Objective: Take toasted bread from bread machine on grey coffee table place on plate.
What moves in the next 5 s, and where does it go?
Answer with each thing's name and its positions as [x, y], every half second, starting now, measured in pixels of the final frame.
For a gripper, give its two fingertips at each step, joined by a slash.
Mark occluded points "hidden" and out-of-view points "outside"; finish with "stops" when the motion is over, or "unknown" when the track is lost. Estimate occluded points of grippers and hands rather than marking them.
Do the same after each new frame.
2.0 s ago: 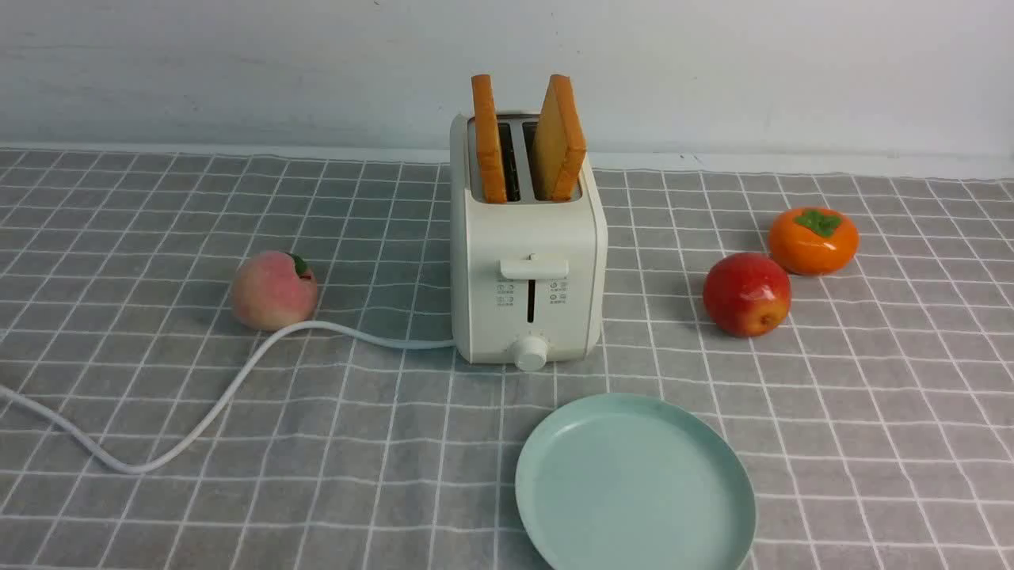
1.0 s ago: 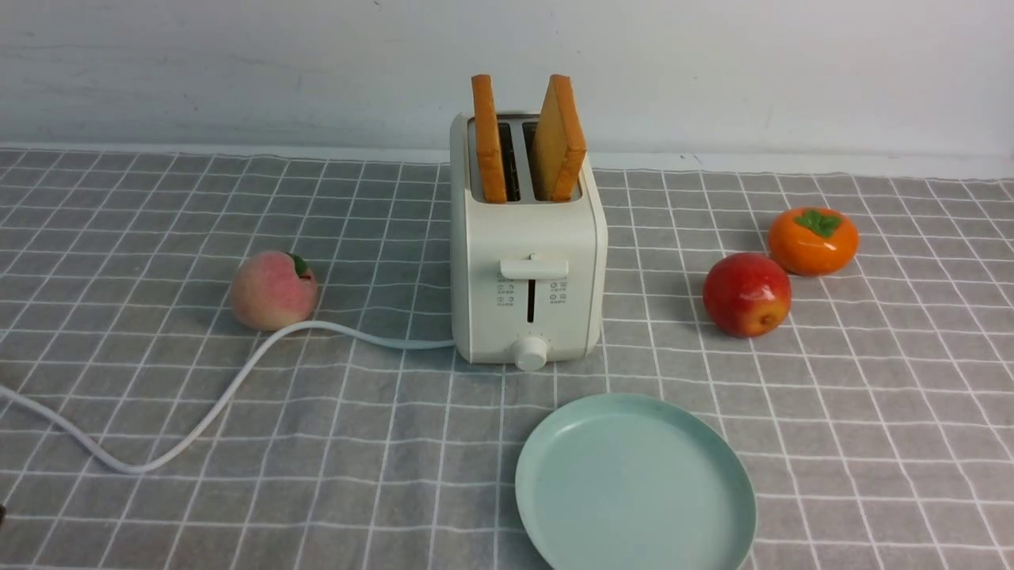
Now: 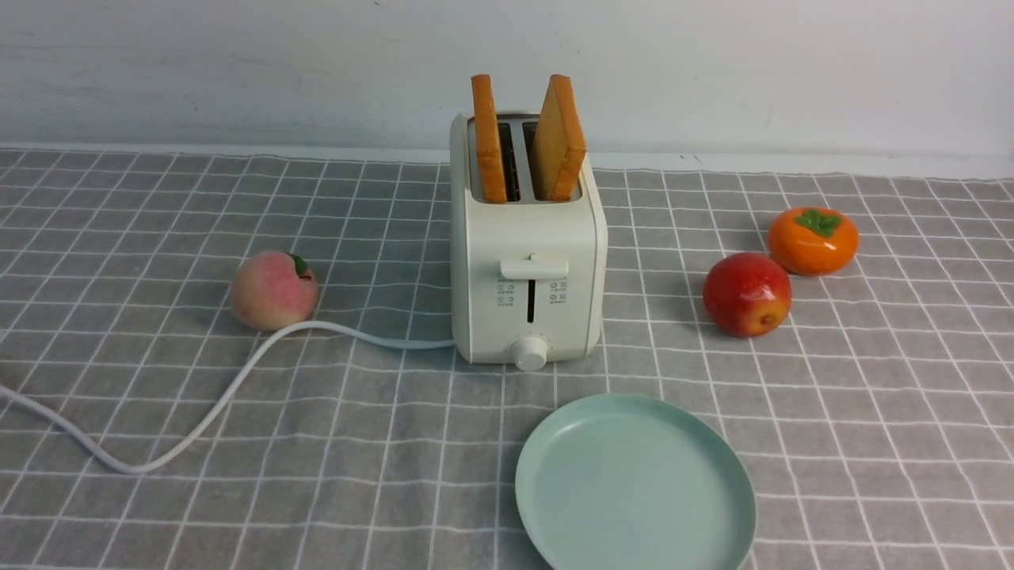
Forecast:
toasted bread slice: [558, 150] [558, 150] [558, 150] [558, 150] [554, 151] [557, 152] [563, 142] [606, 117] [734, 211] [689, 323] [645, 435]
robot's left gripper: outside [56, 190]/[99, 176] [278, 387]/[310, 373] [330, 373]/[357, 358] [331, 375]/[358, 360] [331, 375]/[358, 361] [330, 373]/[358, 358] [330, 372]/[358, 358] [331, 373]/[358, 359] [331, 374]/[358, 359] [344, 396]/[370, 380]
robot's right gripper: outside outside [743, 274]/[773, 279] [584, 125]/[612, 127] [557, 124]/[591, 129] [550, 119]/[587, 126] [561, 142]/[586, 145] [650, 17]/[658, 17] [717, 234]/[727, 236] [612, 443]/[622, 445] [636, 460]/[687, 456]

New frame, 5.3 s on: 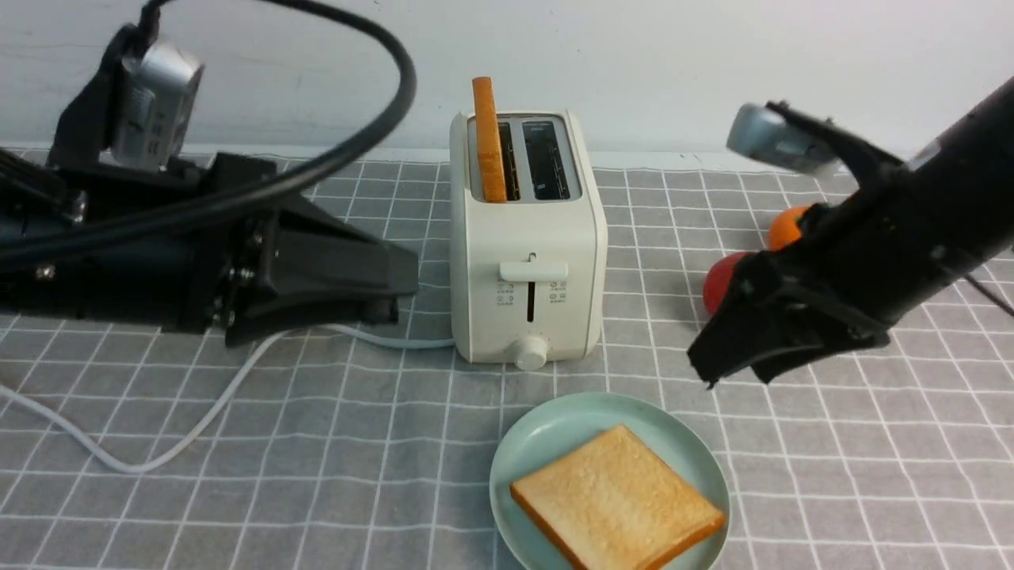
toasted bread slice: [490, 152] [490, 152] [490, 152] [485, 148] [385, 62] [620, 370] [621, 476] [601, 480] stops
robot's left gripper: [389, 296]/[412, 274] outside [435, 111]/[513, 99] [459, 139]/[495, 134] outside [630, 349]/[636, 348] [574, 398]/[636, 402] [386, 209]/[446, 205] [353, 299]/[353, 299] [155, 554]/[155, 554] outside
robot's right gripper: [694, 368]/[743, 364] [809, 358]/[853, 348] [873, 441]/[907, 431] [884, 455]/[918, 445] [892, 454]/[926, 442] [891, 459]/[925, 447] [894, 468]/[928, 456] [937, 375]/[940, 375] [974, 319]/[974, 319] outside outside

